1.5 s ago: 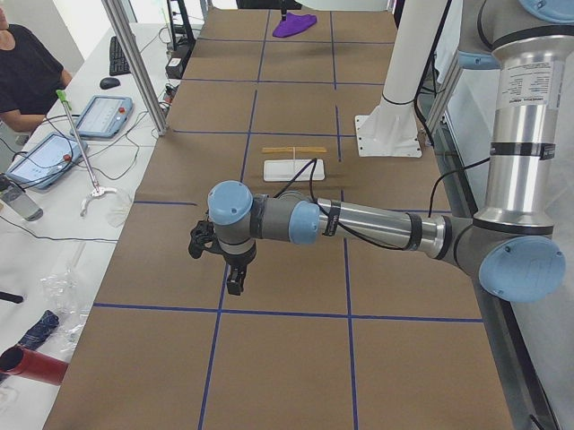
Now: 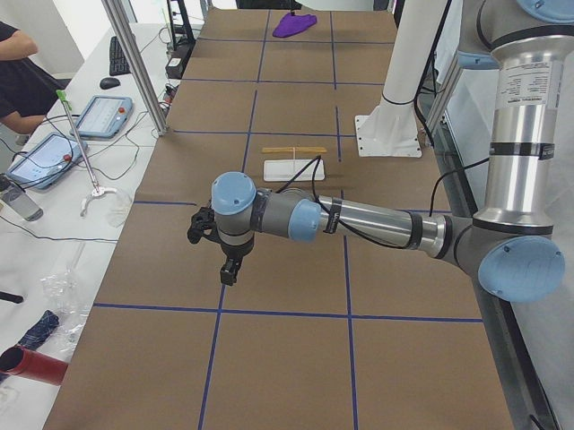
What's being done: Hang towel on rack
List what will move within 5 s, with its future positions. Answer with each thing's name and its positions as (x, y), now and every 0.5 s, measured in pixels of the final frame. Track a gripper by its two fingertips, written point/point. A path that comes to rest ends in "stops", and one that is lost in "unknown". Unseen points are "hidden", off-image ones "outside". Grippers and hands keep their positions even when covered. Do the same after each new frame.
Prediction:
purple towel: (294, 25) (294, 25) (294, 25) (294, 25) (294, 25) (294, 25) (294, 25) (294, 25) (290, 28) (287, 31) (286, 42)
left gripper: (227, 285)/(229, 280) (226, 283)/(228, 279) (225, 282)/(226, 277) (223, 280)/(225, 276) (223, 279)/(225, 275) (222, 278)/(224, 273) (223, 278)/(225, 274) (224, 276)/(226, 272) (227, 255)/(228, 251) (229, 234)/(231, 231) (239, 197)/(242, 193)

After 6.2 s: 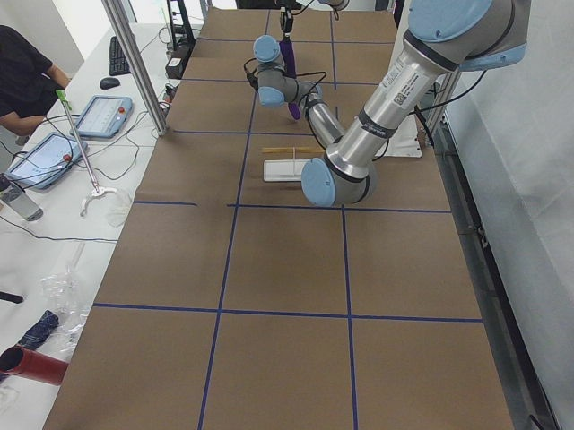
purple towel: (290, 77) (289, 80) (289, 83) (289, 85) (290, 88) (292, 94) (294, 99) (290, 119) hidden hidden (283, 160)
left gripper: (276, 83)/(280, 81) (280, 76)/(284, 74) (284, 69)/(288, 67) (285, 65)/(289, 64) (287, 63)/(290, 62) (290, 68)/(293, 67) (293, 73)/(296, 72) (292, 88)/(295, 87) (285, 115)/(288, 114) (274, 147)/(278, 145) (267, 165)/(270, 162)
right gripper: (286, 38)/(286, 36) (287, 39)/(287, 37) (288, 39)/(288, 38) (289, 40)/(289, 38) (290, 40)/(290, 38) (289, 35)/(289, 32) (288, 29)/(288, 26) (286, 21)/(286, 19) (283, 17)/(283, 14) (282, 15)/(282, 12) (282, 12)/(282, 10)

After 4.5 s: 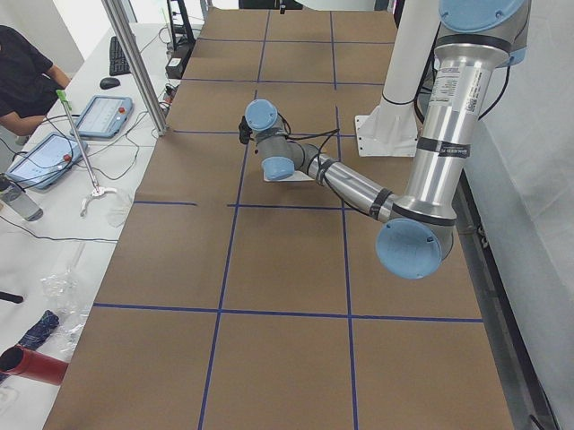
left gripper: (274, 150)/(277, 148) (266, 167)/(270, 163) (250, 208)/(254, 203) (233, 251)/(236, 246) (217, 294)/(219, 289) (219, 302)/(222, 297) (225, 305)/(228, 300) (231, 308)/(233, 302) (234, 308)/(236, 302) (236, 307)/(238, 302) (239, 309)/(241, 304)

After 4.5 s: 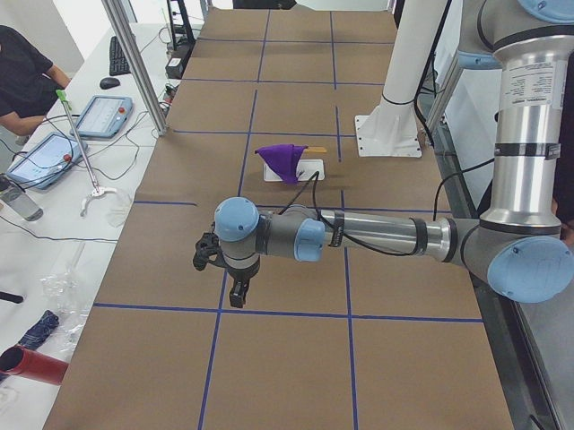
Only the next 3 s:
left gripper: (236, 307)/(238, 302) (239, 310)/(241, 304) (243, 306)/(244, 301) stops

